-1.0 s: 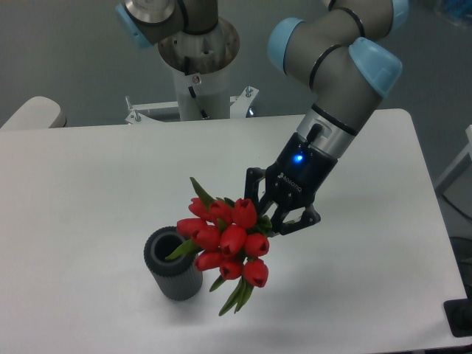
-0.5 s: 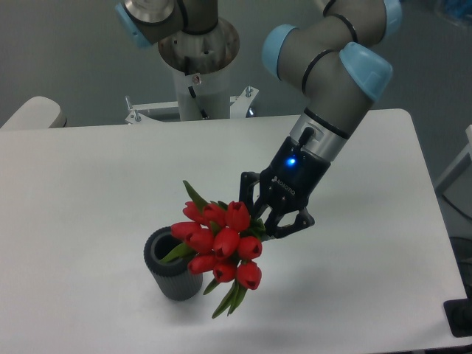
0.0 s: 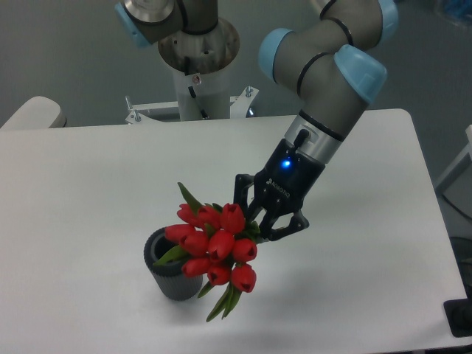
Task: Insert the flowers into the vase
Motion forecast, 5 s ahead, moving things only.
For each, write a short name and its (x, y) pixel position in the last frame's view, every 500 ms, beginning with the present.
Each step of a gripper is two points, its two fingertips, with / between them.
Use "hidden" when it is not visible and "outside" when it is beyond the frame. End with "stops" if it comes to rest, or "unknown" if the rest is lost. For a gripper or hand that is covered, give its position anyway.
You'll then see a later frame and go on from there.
red tulip bouquet: (215, 247) (202, 247) (189, 233) (171, 208) (148, 192) (136, 189) (140, 202) (147, 215) (157, 228) (166, 238) (169, 240)
gripper: (248, 251)/(237, 241) (227, 264)/(215, 254) (212, 261)/(200, 249) (187, 237)/(176, 224) (149, 221)/(140, 207) (145, 224)/(136, 211) (146, 231)/(138, 218) (156, 247)/(148, 235) (167, 255)/(158, 240) (185, 263)/(159, 222) (193, 262)/(165, 220)

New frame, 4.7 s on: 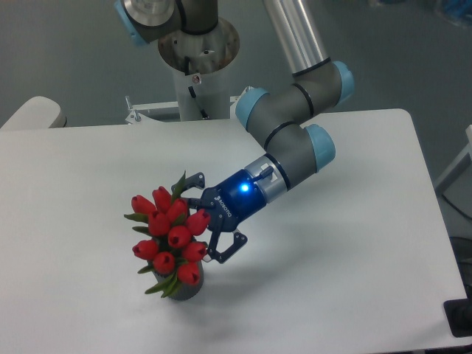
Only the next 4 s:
red tulip bouquet: (170, 239) (168, 241) (165, 243) stops
gripper: (186, 263)/(158, 219) (192, 262)/(164, 220) (193, 261)/(166, 220) (211, 258)/(182, 220) (260, 243)/(225, 211) (331, 240)/(290, 215) (385, 224)/(342, 200) (419, 206)/(382, 176) (418, 204)/(382, 172)

